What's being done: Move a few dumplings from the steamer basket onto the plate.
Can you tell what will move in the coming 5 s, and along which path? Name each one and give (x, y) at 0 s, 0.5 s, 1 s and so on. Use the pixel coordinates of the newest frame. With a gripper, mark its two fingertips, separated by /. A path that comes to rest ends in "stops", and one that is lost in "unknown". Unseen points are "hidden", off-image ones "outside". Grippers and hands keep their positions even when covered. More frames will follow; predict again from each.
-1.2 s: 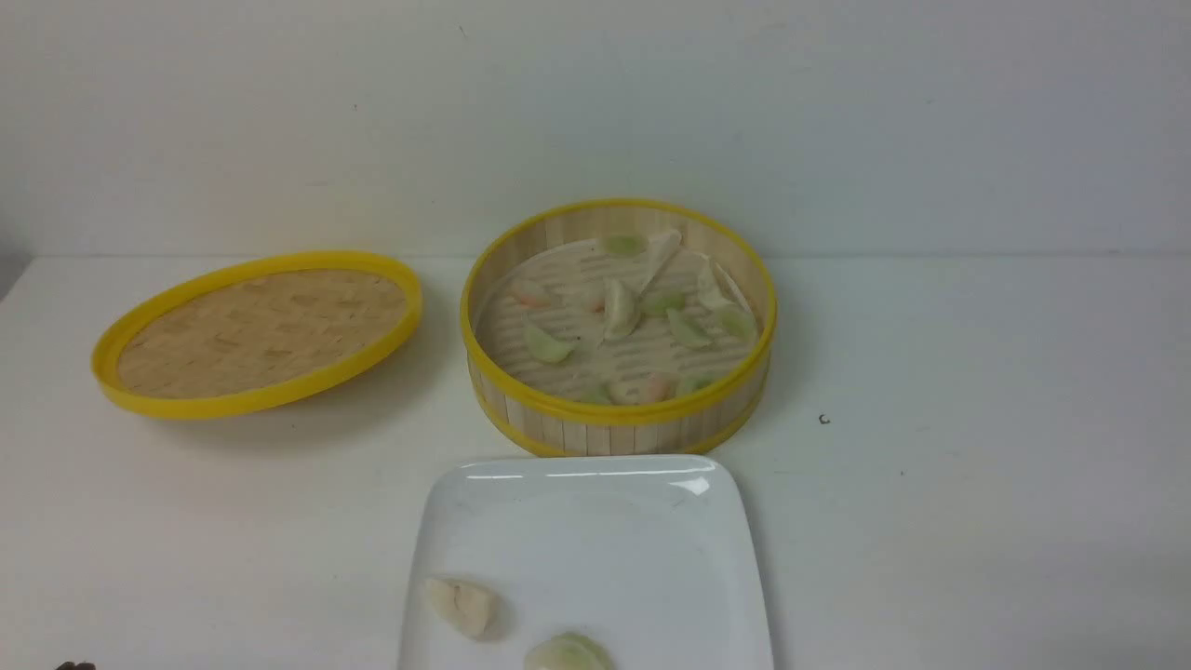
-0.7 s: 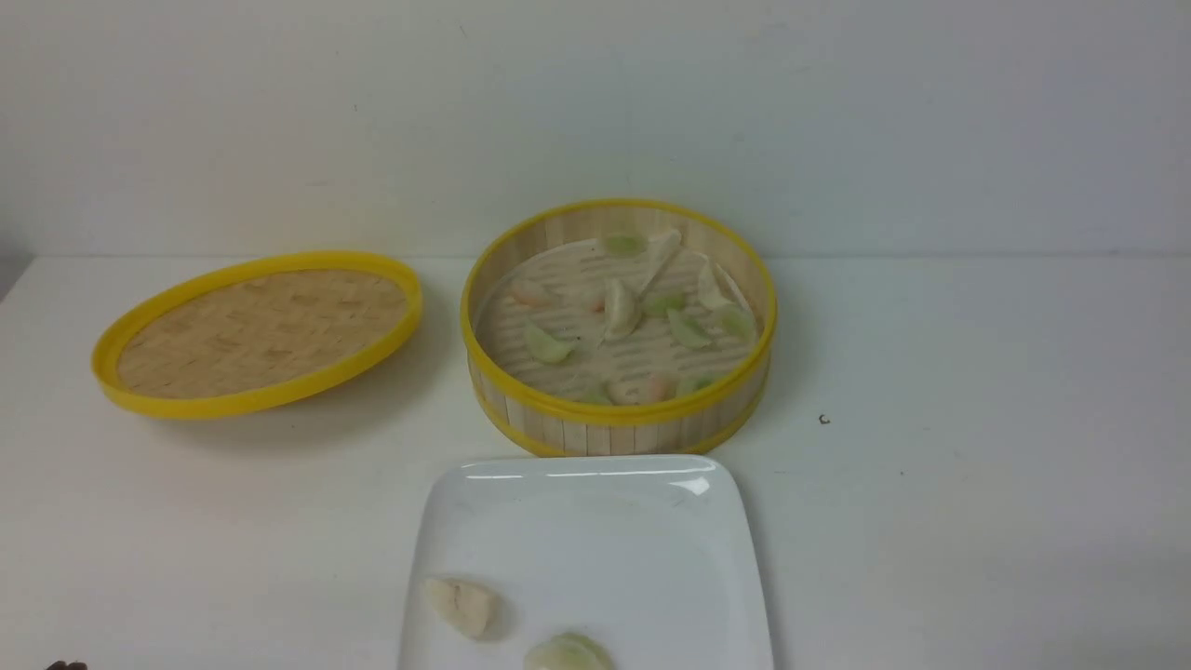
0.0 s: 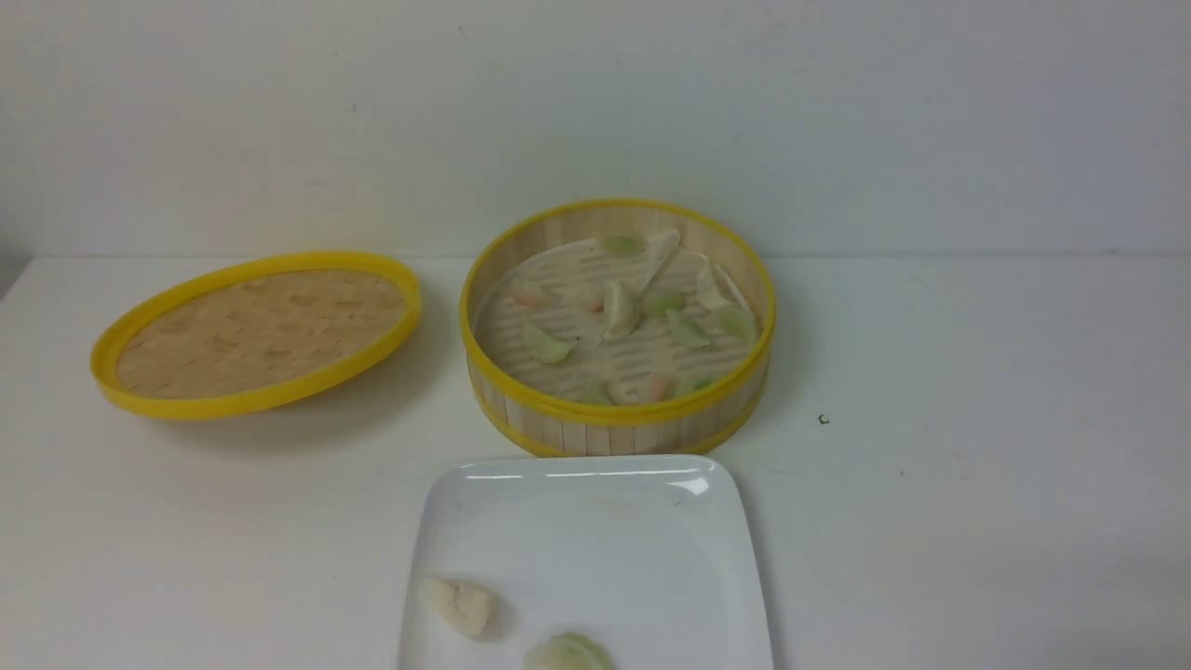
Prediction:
green dumpling: (547, 346) (547, 346) (547, 346) (543, 347) (534, 347) (541, 374) (612, 506) (636, 555) (636, 557) stops
green dumpling: (594, 398) (594, 398) (594, 398) (594, 398) (594, 398) (594, 398) hidden (594, 398) (590, 399) (578, 445) (562, 519)
robot's left gripper: outside (225, 346)/(225, 346) (486, 310)/(487, 310) (519, 309)/(578, 337) (522, 320)/(565, 339) (519, 430)/(569, 456) (544, 500)/(605, 540) (552, 249)/(610, 275) (572, 383)/(618, 404) (596, 319)/(619, 328) (562, 431)/(588, 442)

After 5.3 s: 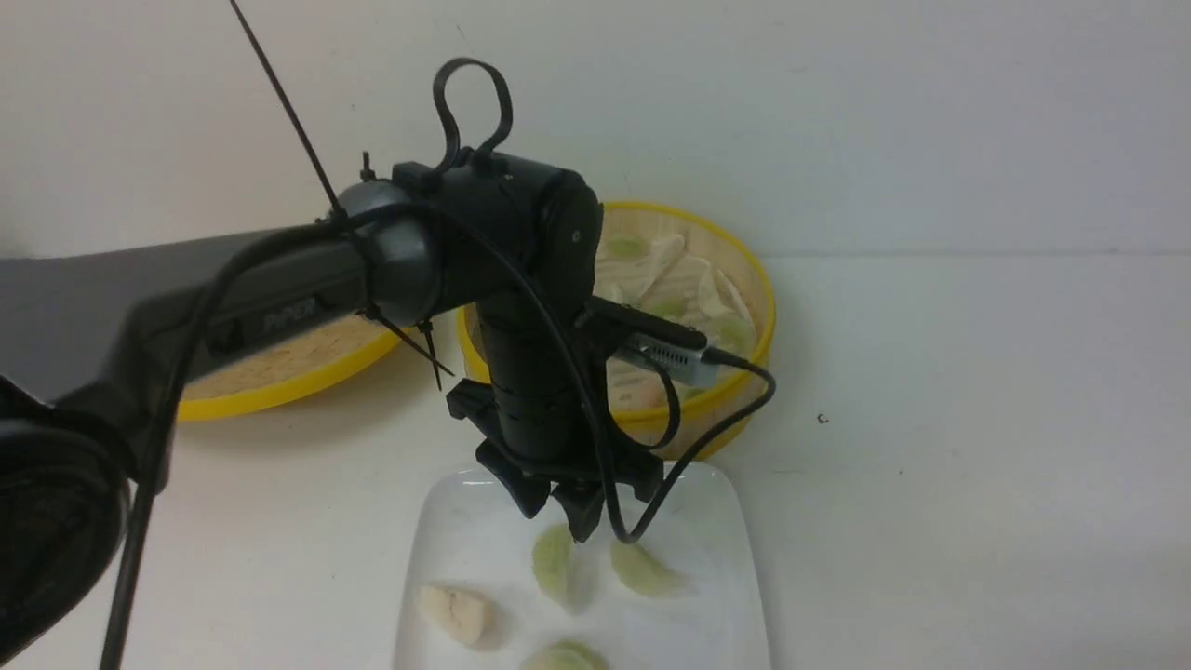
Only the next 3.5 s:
green dumpling: (553, 564) (510, 559) (493, 557) stops
robot's left gripper: (543, 508)/(584, 527) (540, 330)/(563, 340) (305, 280)/(305, 280) outside (53, 500)/(53, 500) outside stops

